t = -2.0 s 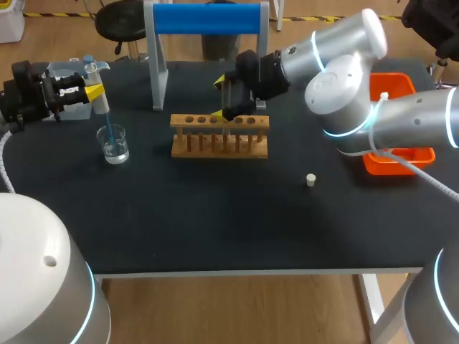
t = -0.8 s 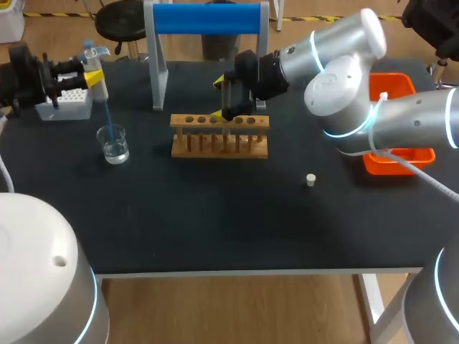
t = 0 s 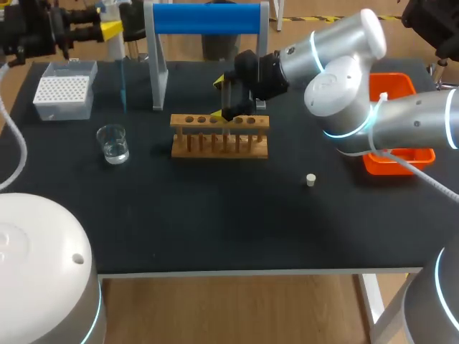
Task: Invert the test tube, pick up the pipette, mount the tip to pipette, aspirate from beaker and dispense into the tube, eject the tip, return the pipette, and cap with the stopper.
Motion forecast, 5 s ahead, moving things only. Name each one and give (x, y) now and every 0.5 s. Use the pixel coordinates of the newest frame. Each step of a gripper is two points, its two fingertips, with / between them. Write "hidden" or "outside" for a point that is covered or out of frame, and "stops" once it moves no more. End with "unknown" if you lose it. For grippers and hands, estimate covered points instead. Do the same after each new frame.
white pipette with blue plunger: (113, 25) (152, 0) (177, 1) (187, 1) (202, 0) (212, 0) (221, 0) (223, 0) (225, 0) stops
blue pipette tip: (123, 92) (157, 68) (178, 60) (186, 57) (201, 54) (212, 52) (219, 52) (222, 52) (224, 52) stops
robot's left gripper: (120, 13)/(122, 21) outside outside outside outside outside outside outside outside stops

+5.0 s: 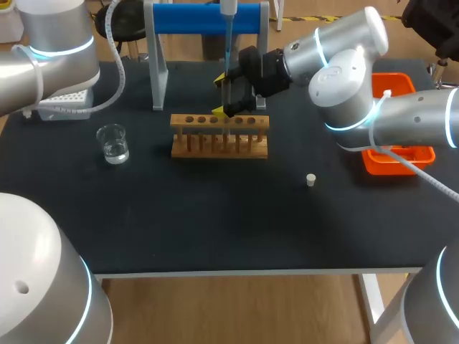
blue pipette tip: (228, 53) (228, 53) (229, 56) (228, 59) (227, 62) (226, 65) (224, 65) (224, 64) (229, 65) (228, 67) (226, 70)

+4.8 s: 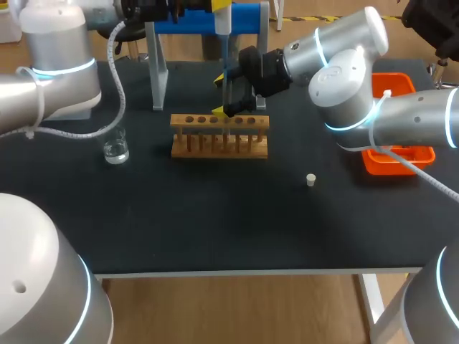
white pipette with blue plunger: (222, 5) (224, 6) (227, 7) (228, 8) (229, 10) (231, 12) (232, 14) (232, 17) (233, 19) (233, 22) (233, 27)
blue pipette tip: (225, 69) (226, 71) (228, 72) (229, 74) (229, 76) (230, 78) (230, 80) (230, 81) (229, 83) (229, 85) (229, 89)
robot's left gripper: outside outside outside/(237, 0) outside/(238, 2) outside/(239, 4) (240, 1)/(240, 8) (242, 3)/(242, 10) (243, 5)/(243, 12) (242, 9)/(243, 16) (243, 12)/(243, 19) (242, 17)/(243, 24)

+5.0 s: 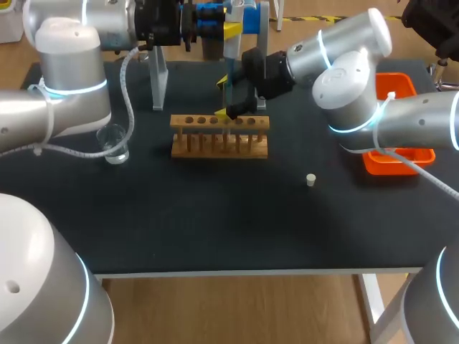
robot's right gripper: (214, 115)/(216, 89) (214, 115)/(216, 89) (214, 115)/(216, 89) (214, 115)/(216, 89) (214, 115)/(216, 89) (214, 115)/(216, 89) (215, 114)/(216, 89) (215, 114)/(216, 88) (215, 114)/(216, 88) (217, 114)/(218, 88) (232, 108)/(233, 82)

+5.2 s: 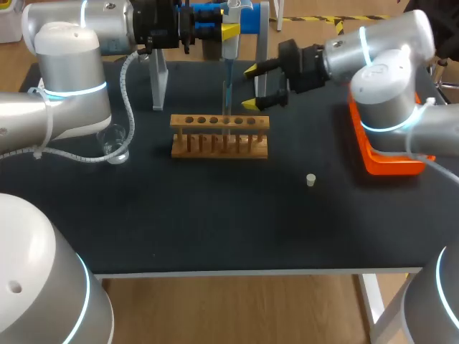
robot's right gripper: (241, 105)/(243, 78) (267, 84)/(271, 56) (286, 53)/(295, 24) (292, 19)/outside outside outside outside outside outside outside outside

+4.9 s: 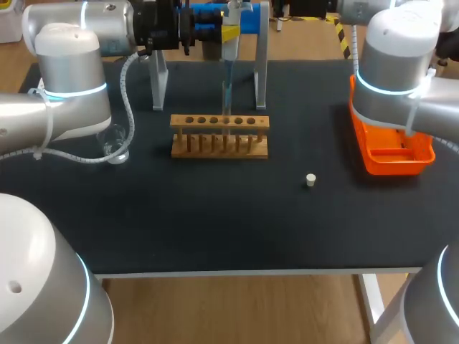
robot's right gripper: outside outside outside outside (270, 7)/outside (281, 58)/(287, 29) (265, 93)/(268, 65) (249, 103)/(251, 76) (232, 106)/(233, 80) (220, 107)/(222, 81) (212, 114)/(216, 87)

